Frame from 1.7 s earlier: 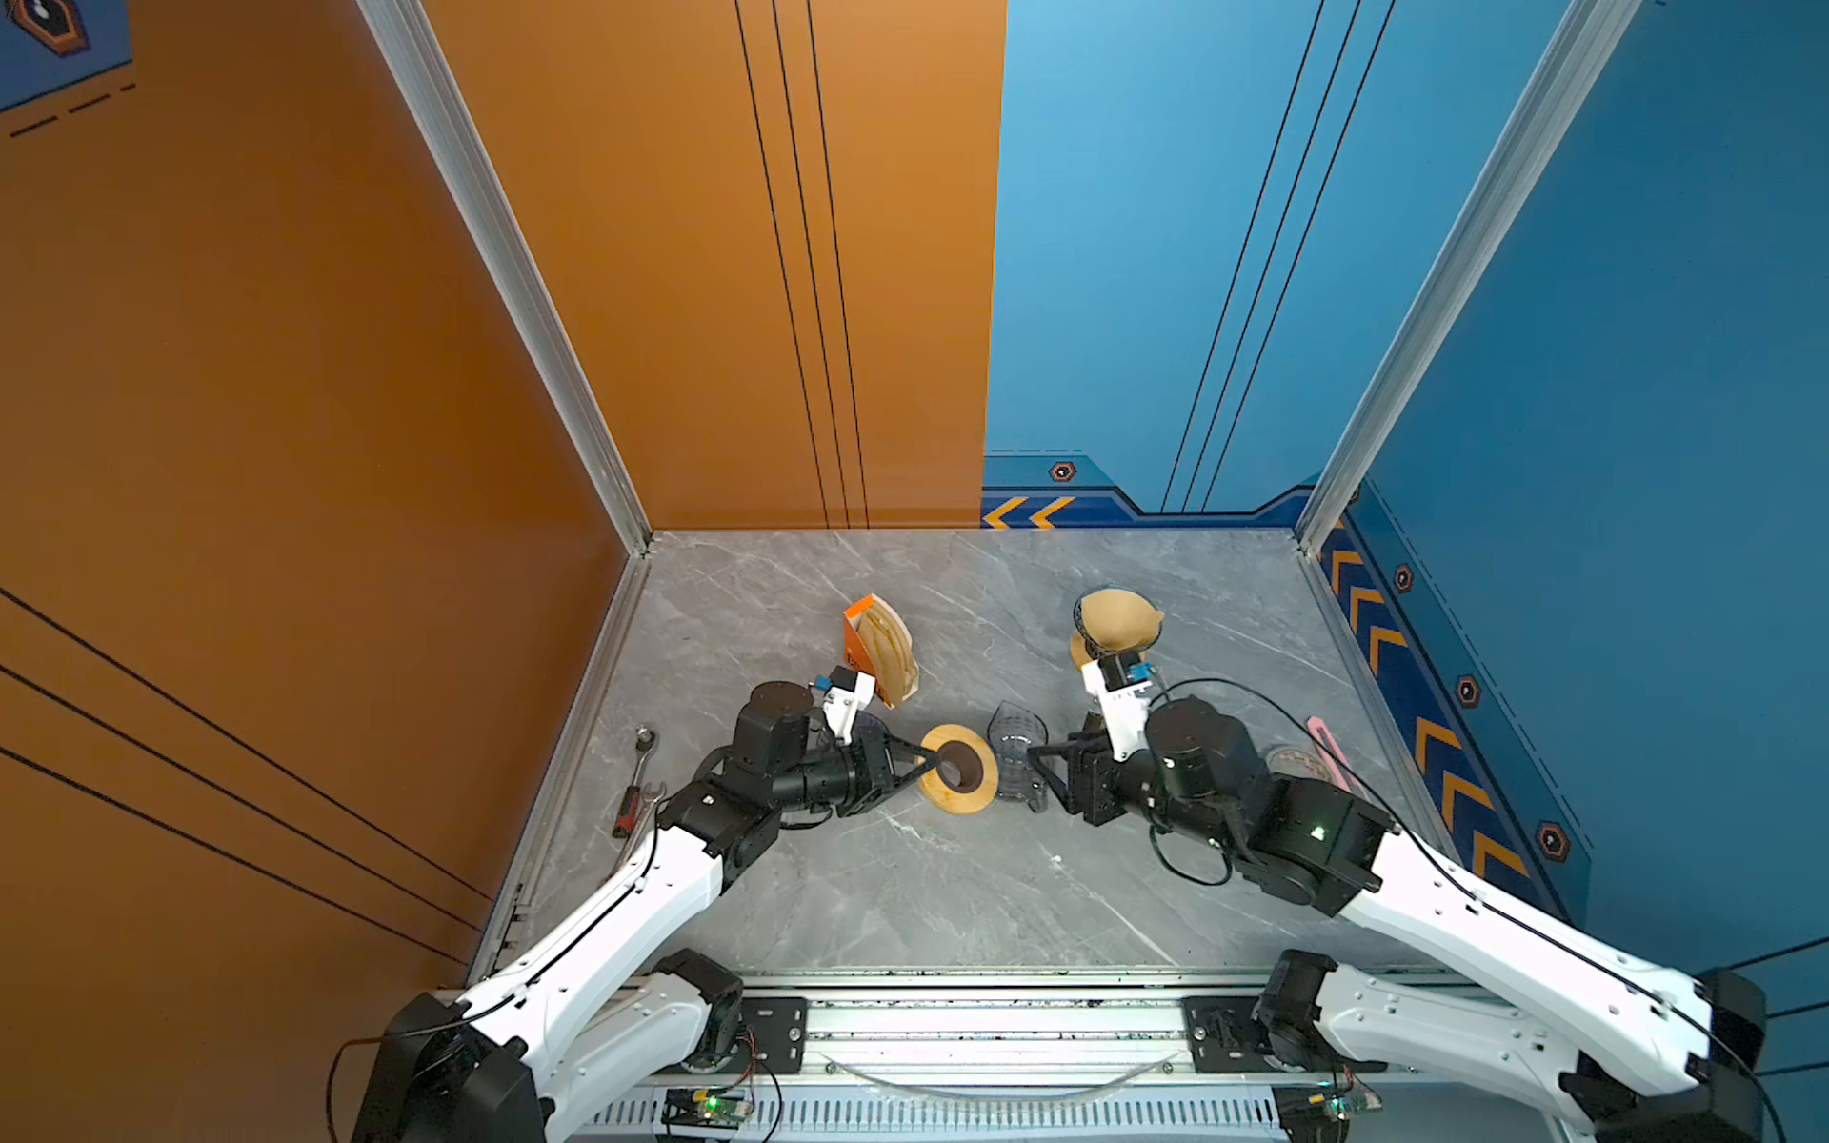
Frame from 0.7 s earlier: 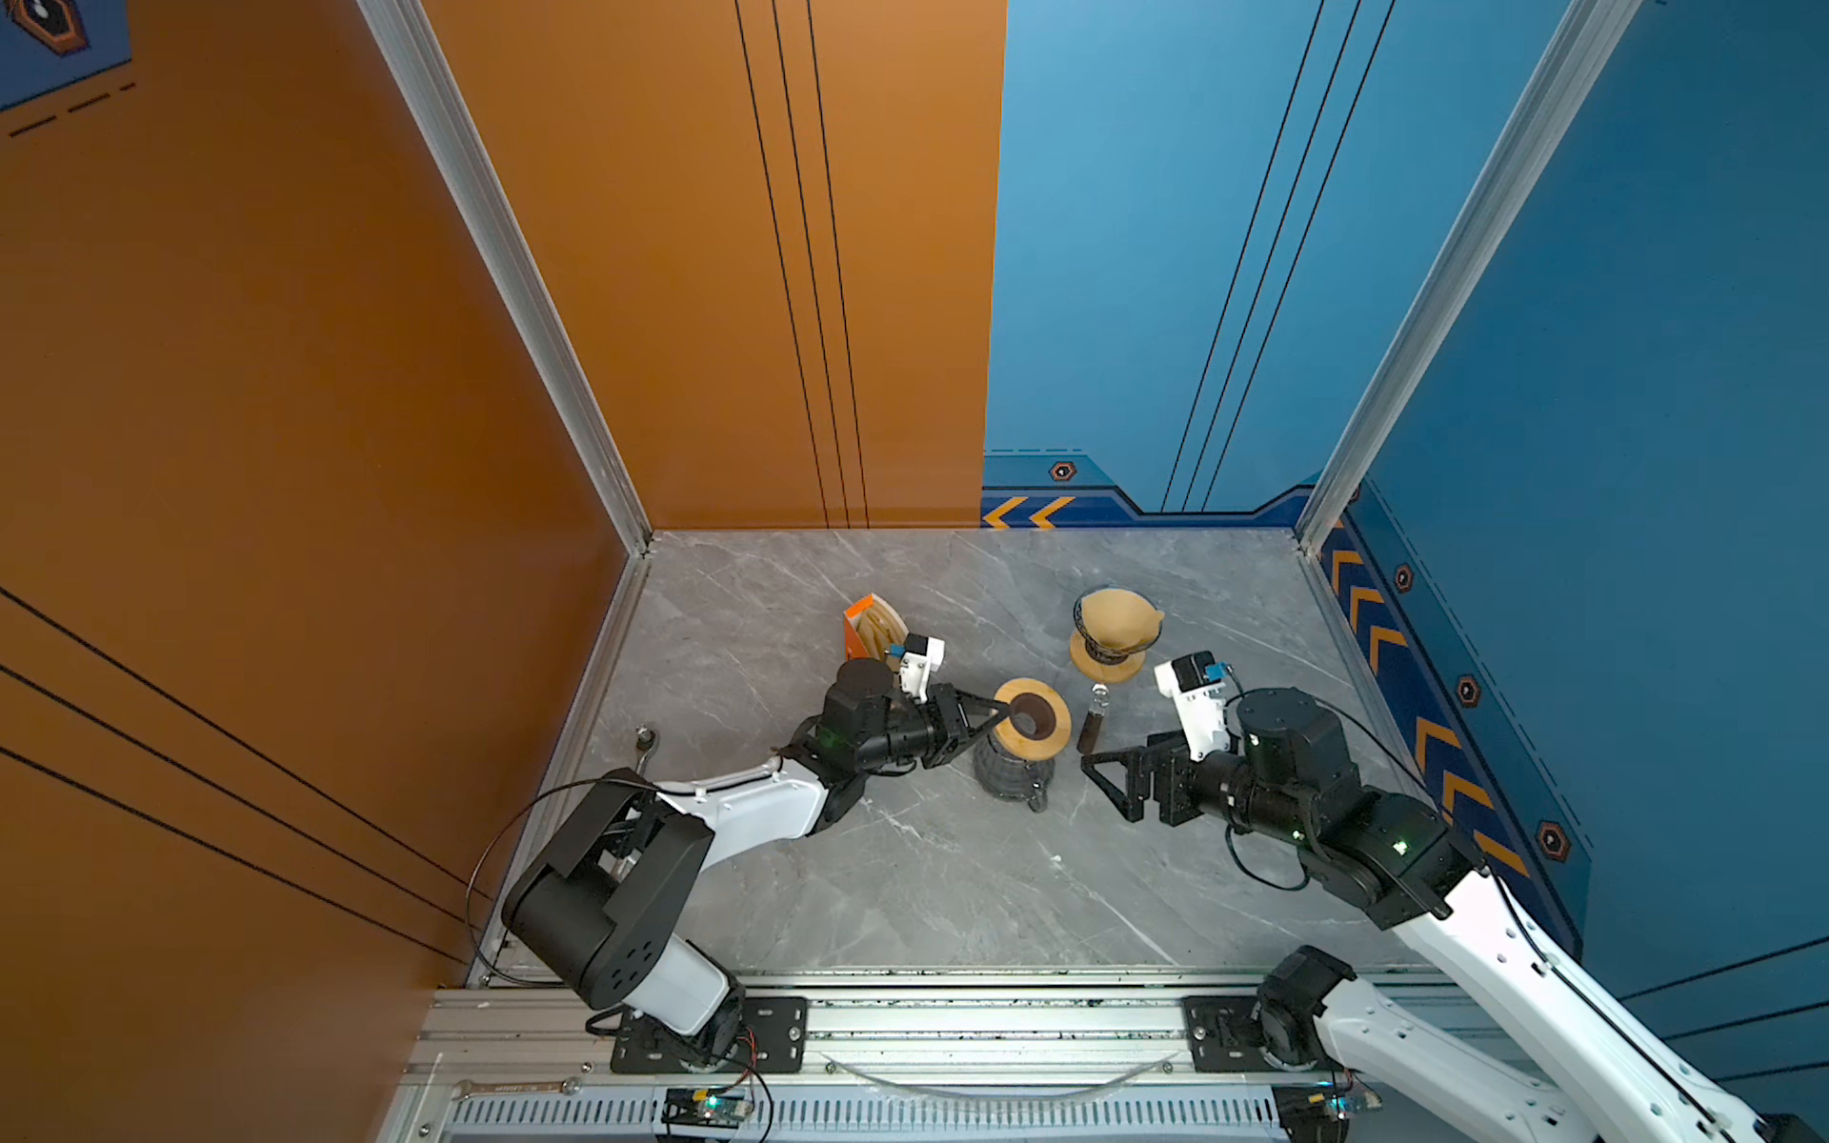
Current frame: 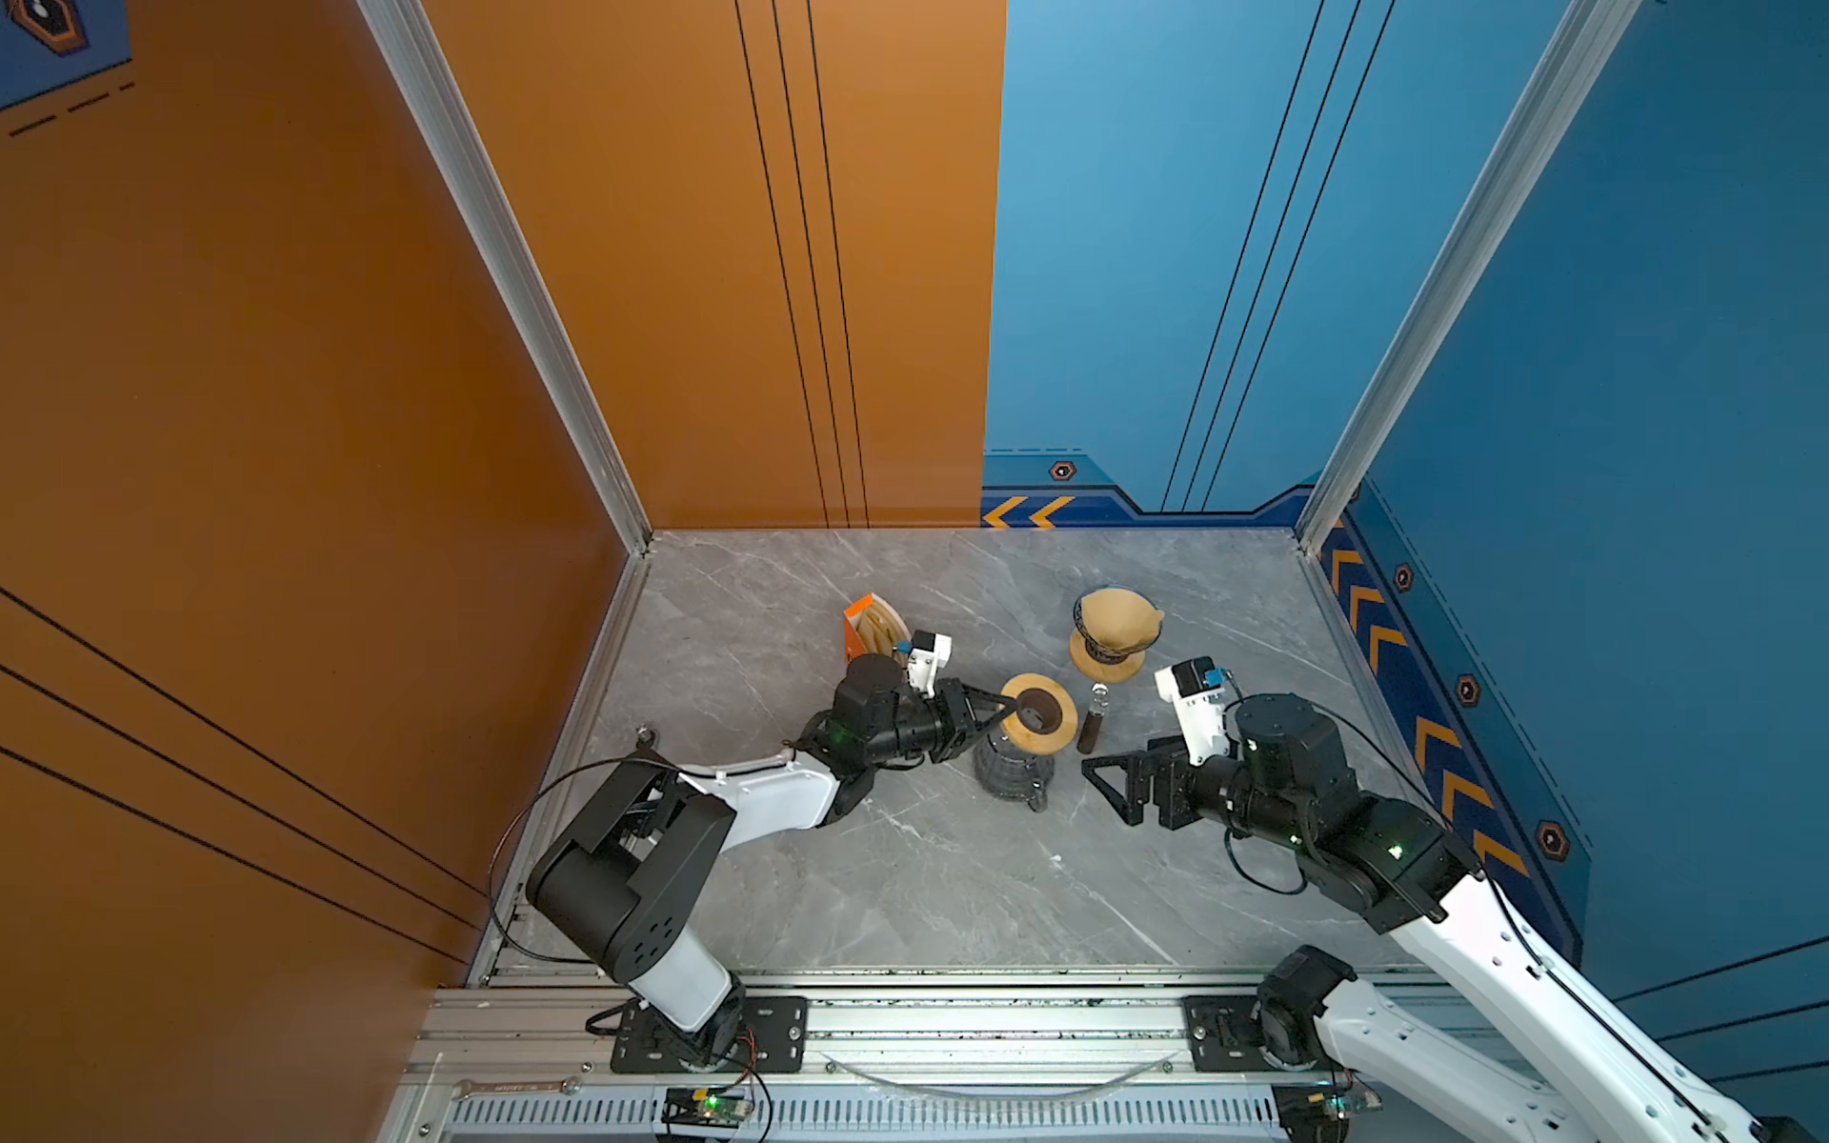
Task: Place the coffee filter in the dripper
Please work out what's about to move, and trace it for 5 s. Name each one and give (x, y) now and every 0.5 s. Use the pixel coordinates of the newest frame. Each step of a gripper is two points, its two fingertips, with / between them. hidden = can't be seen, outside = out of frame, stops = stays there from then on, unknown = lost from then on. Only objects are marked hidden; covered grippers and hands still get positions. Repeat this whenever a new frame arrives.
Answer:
robot's left gripper: (1011, 710)/(1015, 705) (1007, 720)/(1012, 715) (1000, 720)/(1005, 715) (996, 719)/(1002, 712) (987, 722)/(994, 715) (973, 732)/(983, 722) (934, 715)/(952, 702) (823, 738)/(845, 723) (809, 772)/(833, 758) stops
robot's right gripper: (1087, 766)/(1147, 748) (1087, 767)/(1147, 750) (1086, 773)/(1146, 757) (1085, 774)/(1145, 759) (1085, 774)/(1145, 759) (1085, 775)/(1145, 760) (1081, 780)/(1140, 764) (1056, 791)/(1113, 770) (1034, 799)/(1091, 772) stops

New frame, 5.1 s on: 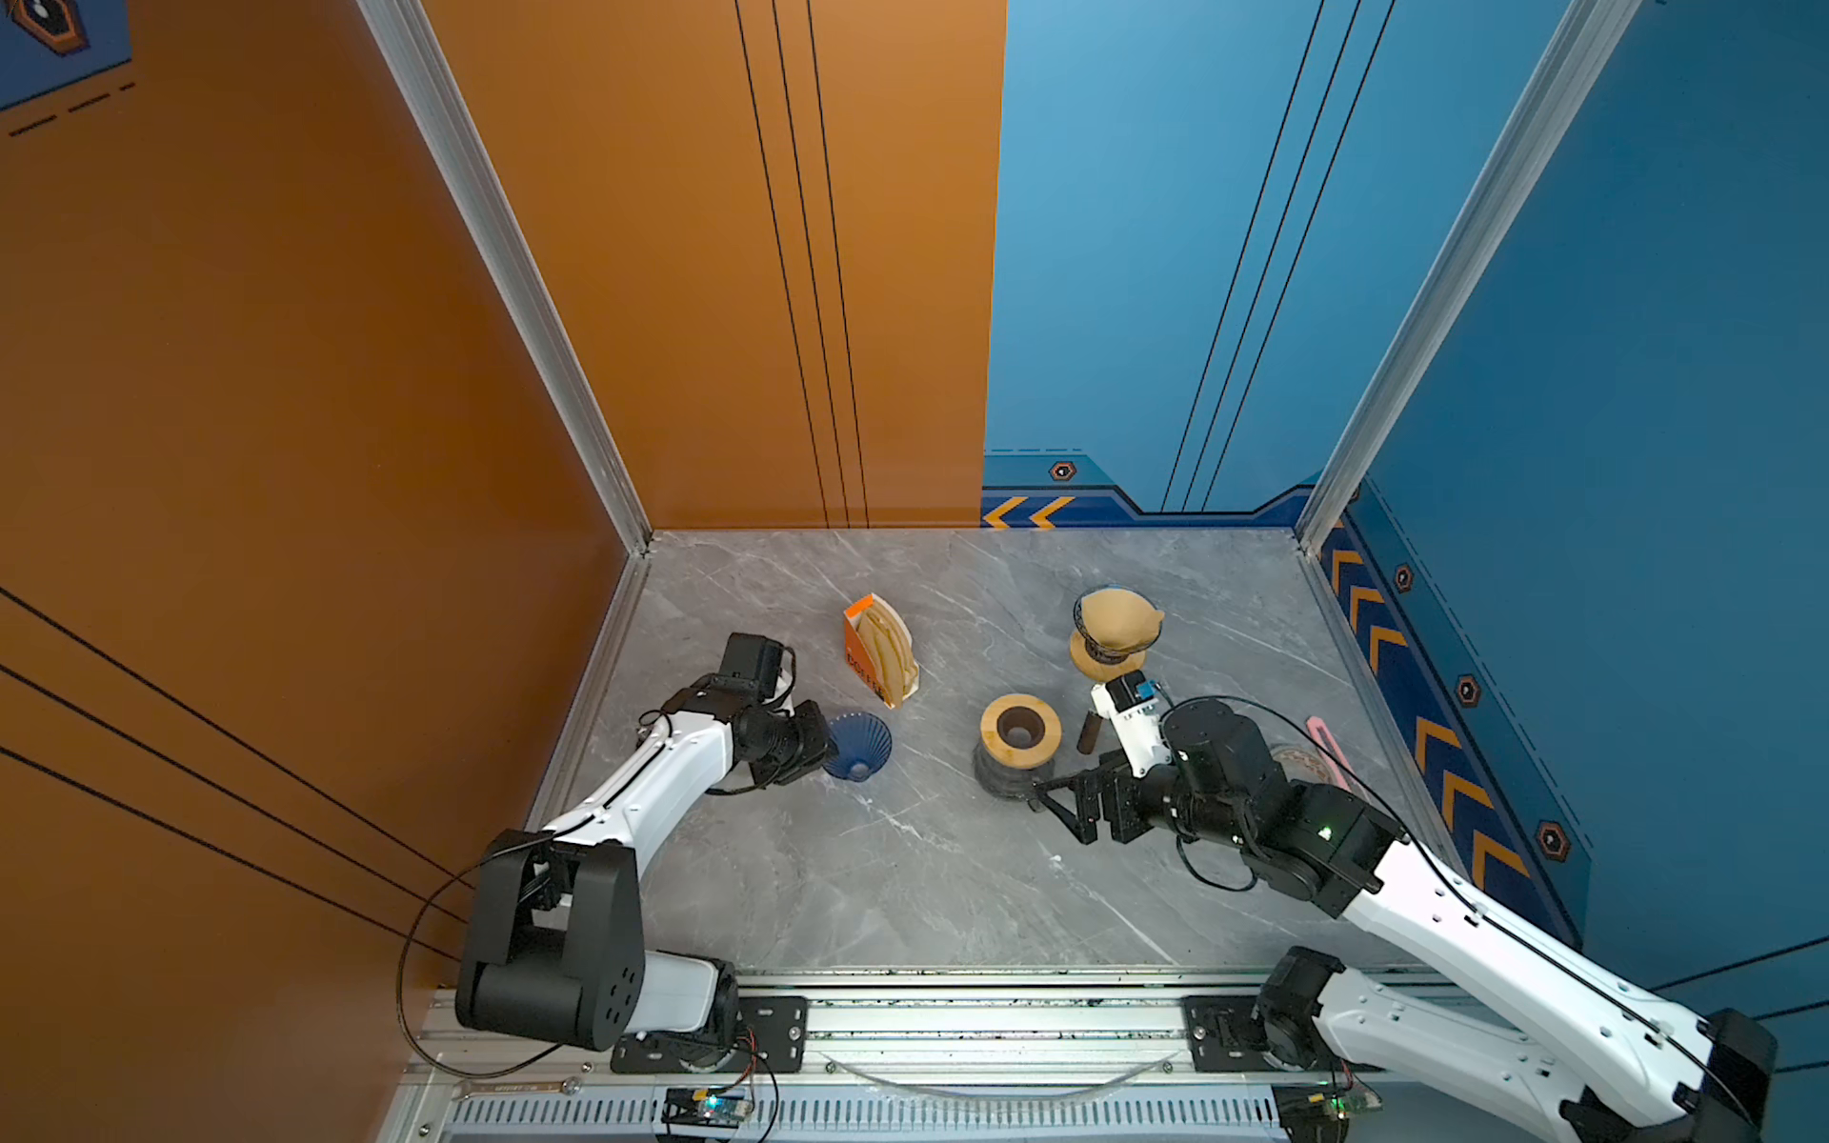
blue ribbed dripper: (855, 746) (855, 746) (856, 744) (867, 738) (895, 723) (949, 683) (997, 676) (1017, 686) (1029, 697) stops
robot's left gripper: (820, 762)/(837, 751) (827, 764)/(841, 756) (832, 763)/(841, 759) (835, 763)/(838, 761) (870, 735)/(874, 734) (923, 688)/(927, 687) (970, 681)/(976, 680) (997, 690)/(1003, 690) stops
robot's right gripper: (1041, 790)/(1099, 763) (1043, 789)/(1102, 763) (1048, 795)/(1107, 768) (1051, 793)/(1111, 767) (1061, 794)/(1123, 768) (1077, 792)/(1141, 769) (1081, 796)/(1146, 774) stops

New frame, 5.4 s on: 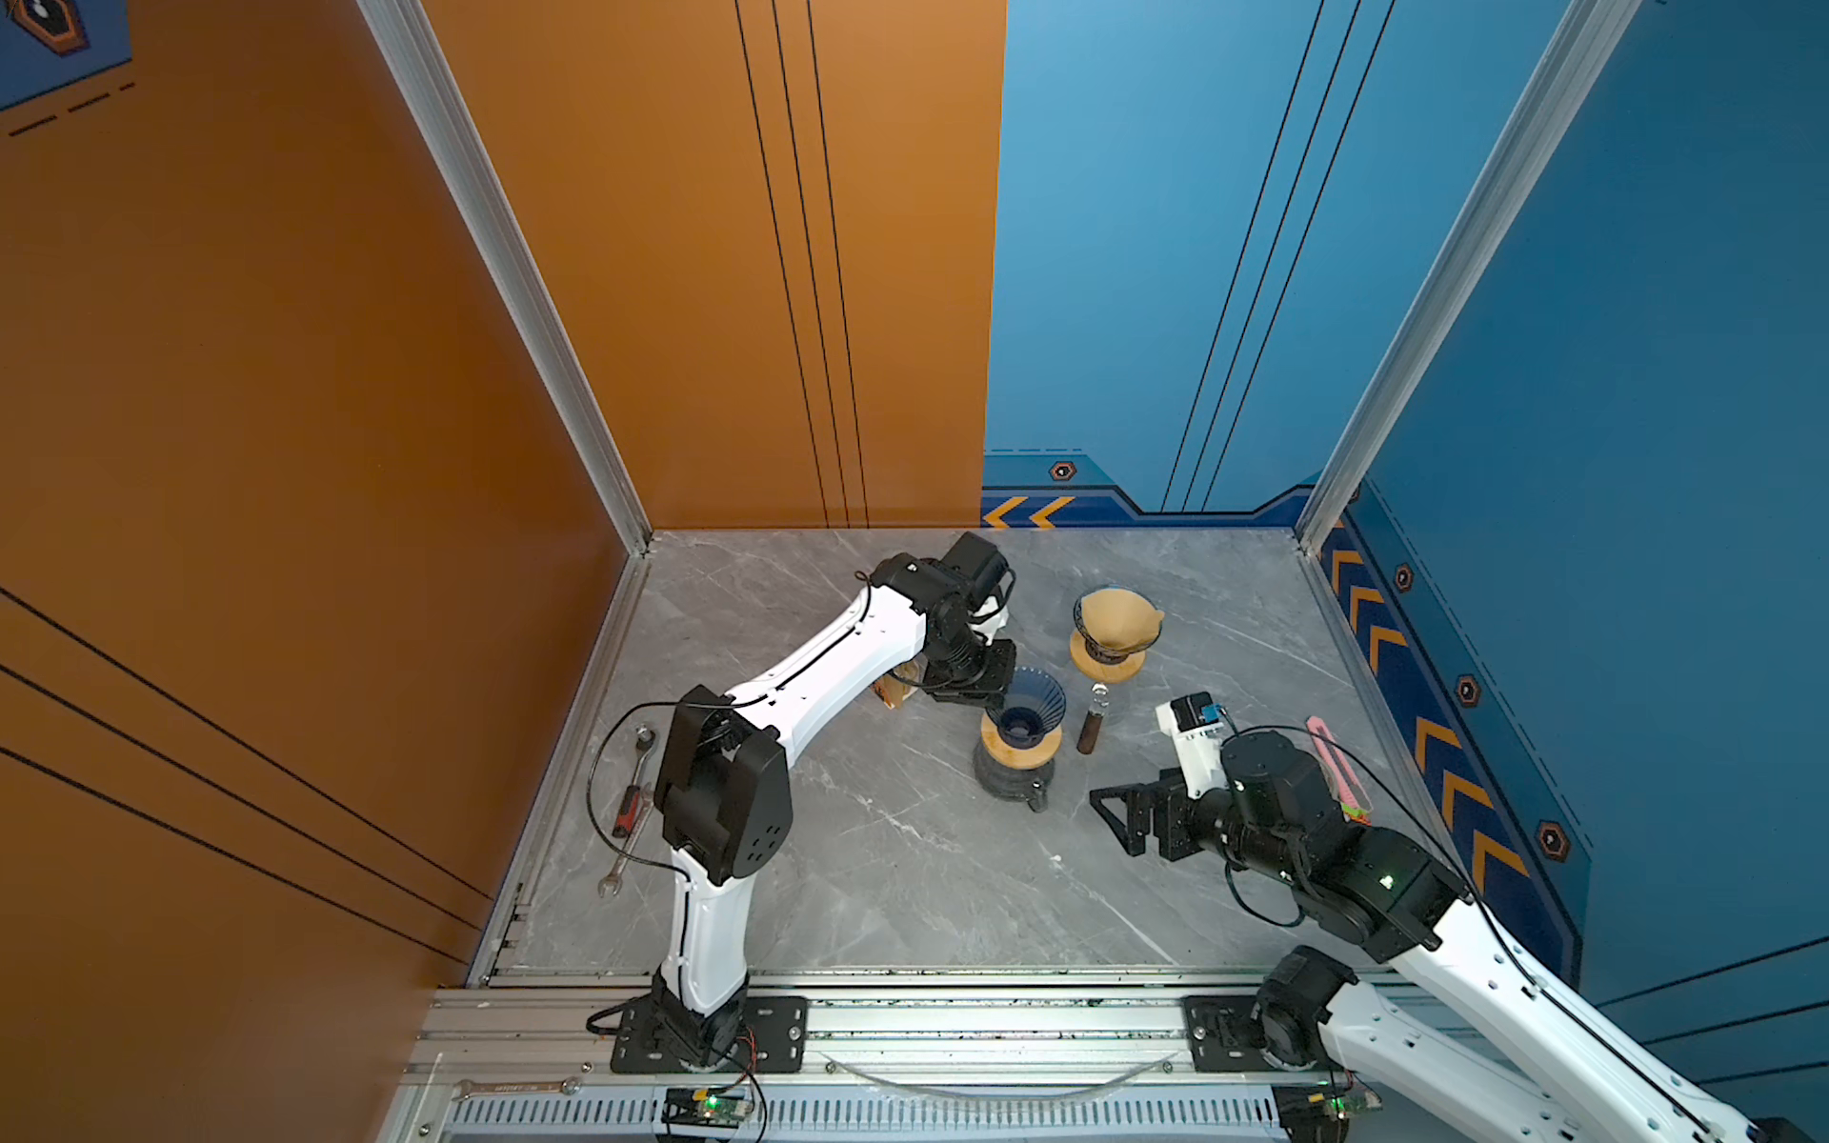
robot's left gripper: (996, 704)/(1001, 704) (996, 703)/(1002, 703) (993, 704)/(1003, 704) (989, 706)/(999, 706) (992, 707)/(1000, 706) (992, 707)/(1002, 706) (993, 704)/(1005, 704) (980, 692)/(1009, 690) (902, 654)/(938, 649) (871, 649)/(902, 649) (879, 633)/(899, 635)

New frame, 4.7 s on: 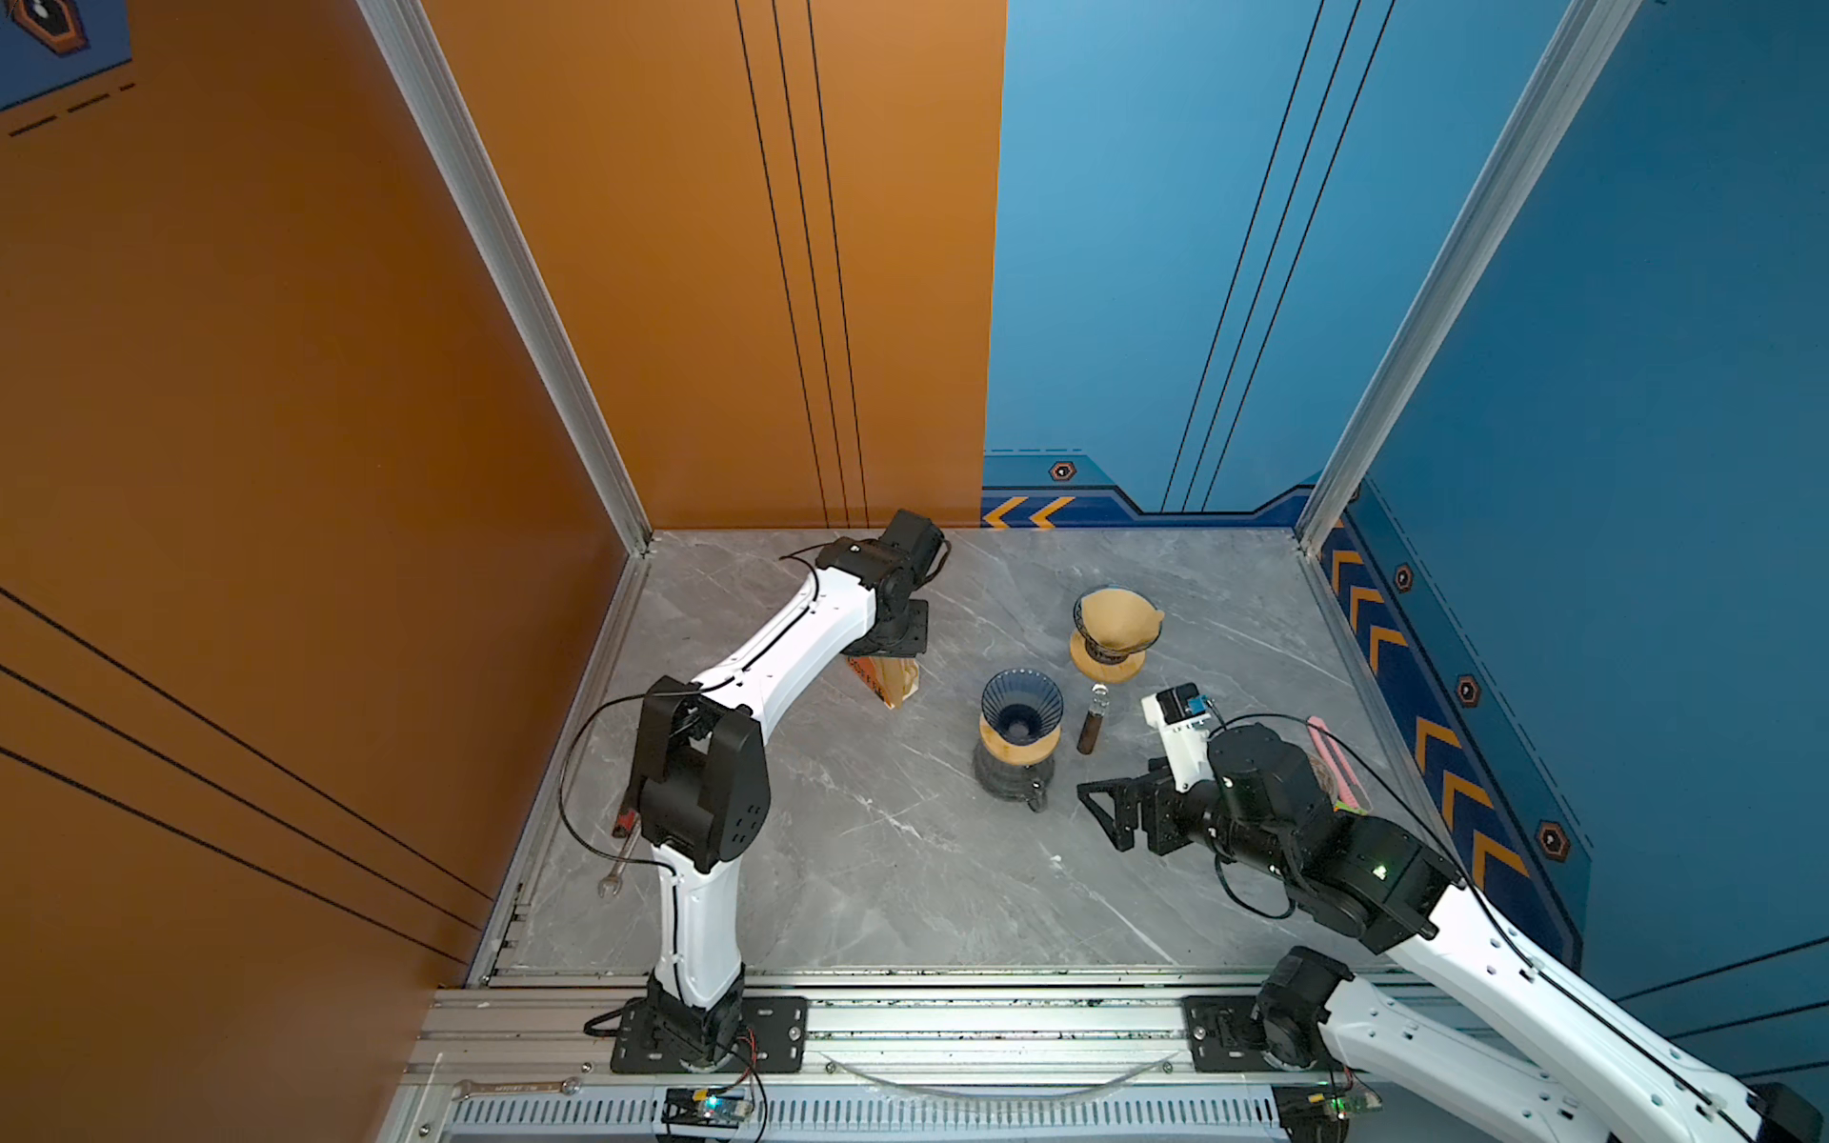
robot's left gripper: (876, 644)/(902, 645) (878, 635)/(896, 637) (878, 643)/(894, 645) (876, 642)/(891, 644) (874, 647)/(889, 649) (869, 646)/(884, 649) (861, 647)/(872, 649) (859, 656)/(868, 658) (863, 656)/(865, 656) (863, 638)/(865, 638) (883, 635)/(885, 635)

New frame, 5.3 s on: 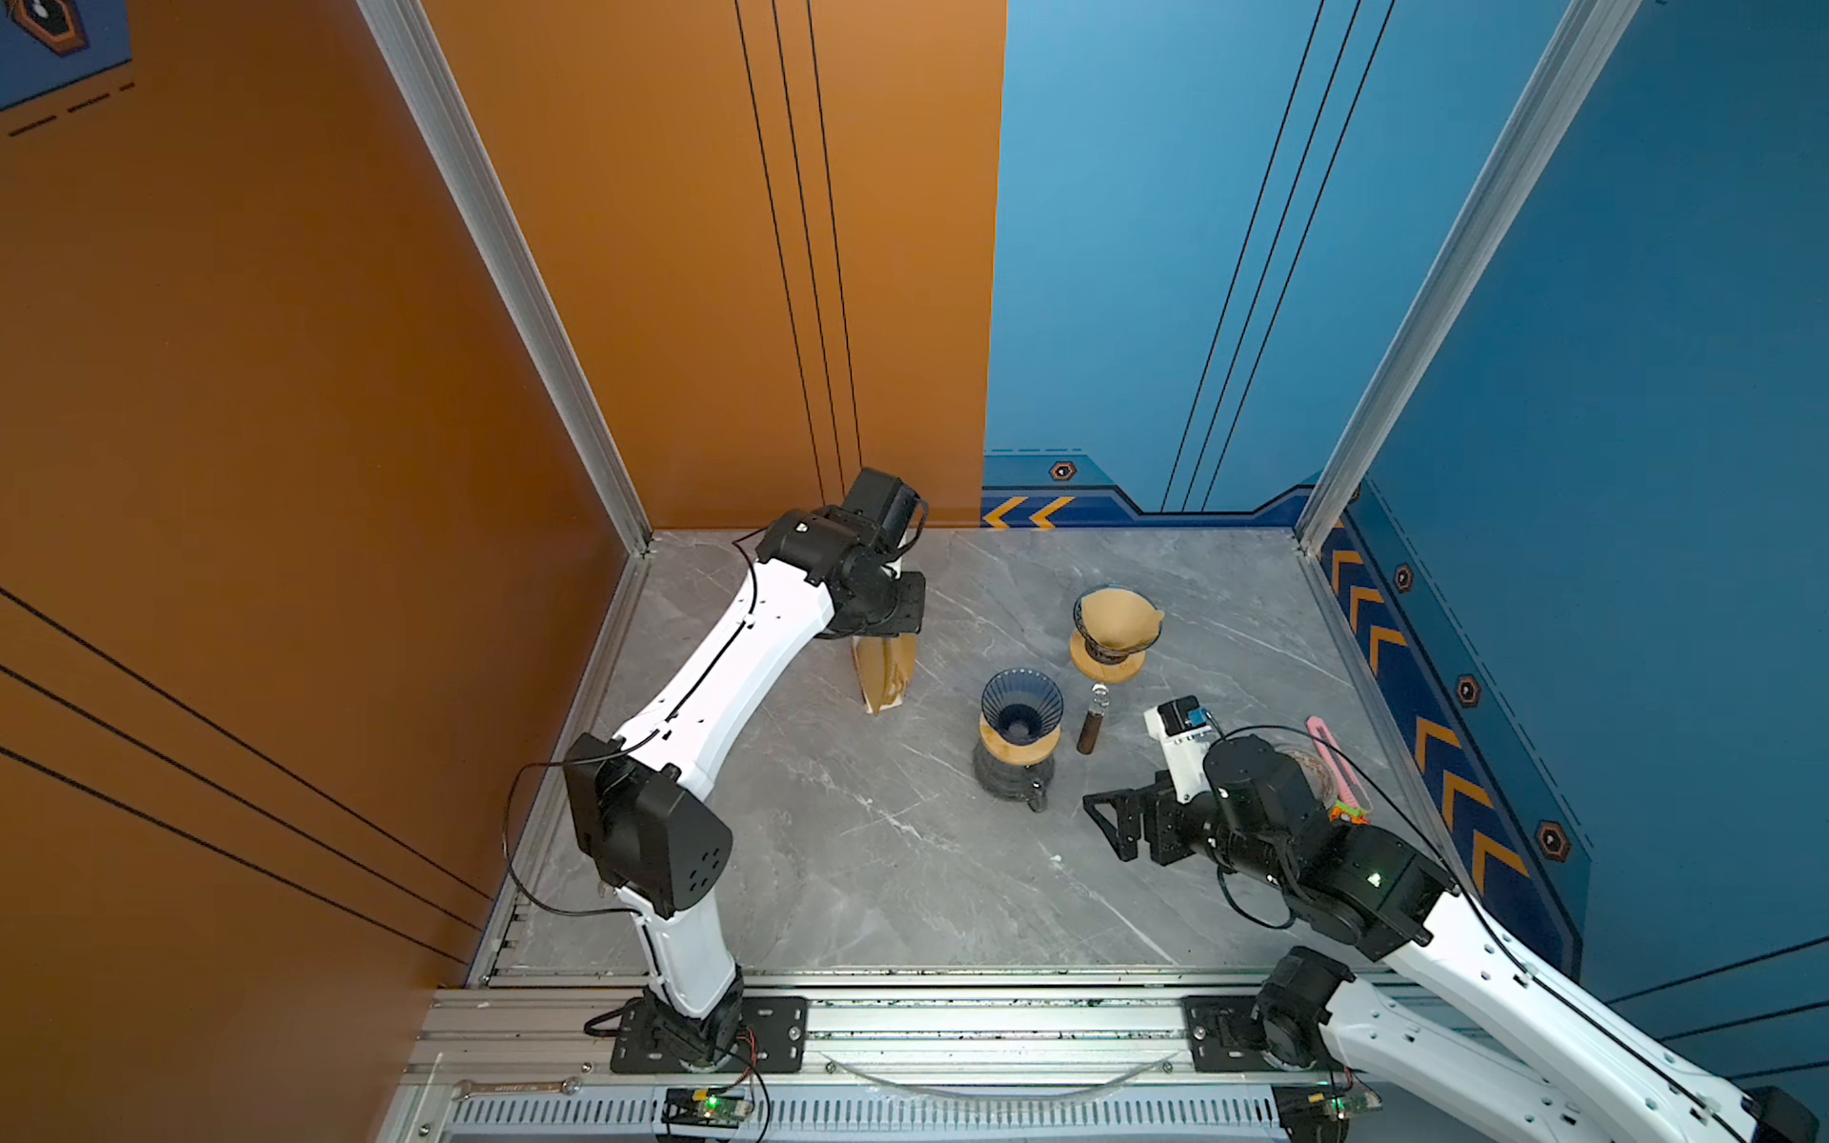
brown paper coffee filter: (897, 637) (937, 646) (989, 672) (1019, 692) (1021, 699) (1014, 702) (1008, 704) (1006, 702) (1007, 694) stops
robot's left gripper: (896, 621)/(898, 621) (935, 637)/(937, 637) (983, 673)/(985, 673) (1011, 688)/(1017, 689) (993, 684)/(1015, 687) (988, 682)/(1014, 685) (990, 677)/(1016, 680) (991, 677)/(1016, 680) (974, 668)/(998, 671) (975, 676)/(1008, 682) (955, 669)/(1006, 682)
robot's right gripper: (1089, 802)/(1155, 780) (1097, 778)/(1166, 765) (1104, 761)/(1175, 752) (1106, 757)/(1177, 749) (1077, 713)/(1149, 710) (1031, 695)/(1103, 692) (1014, 711)/(1085, 706) (1012, 699)/(1084, 698) (1023, 690)/(1096, 692) (1031, 692)/(1104, 695) (1043, 688)/(1115, 693)

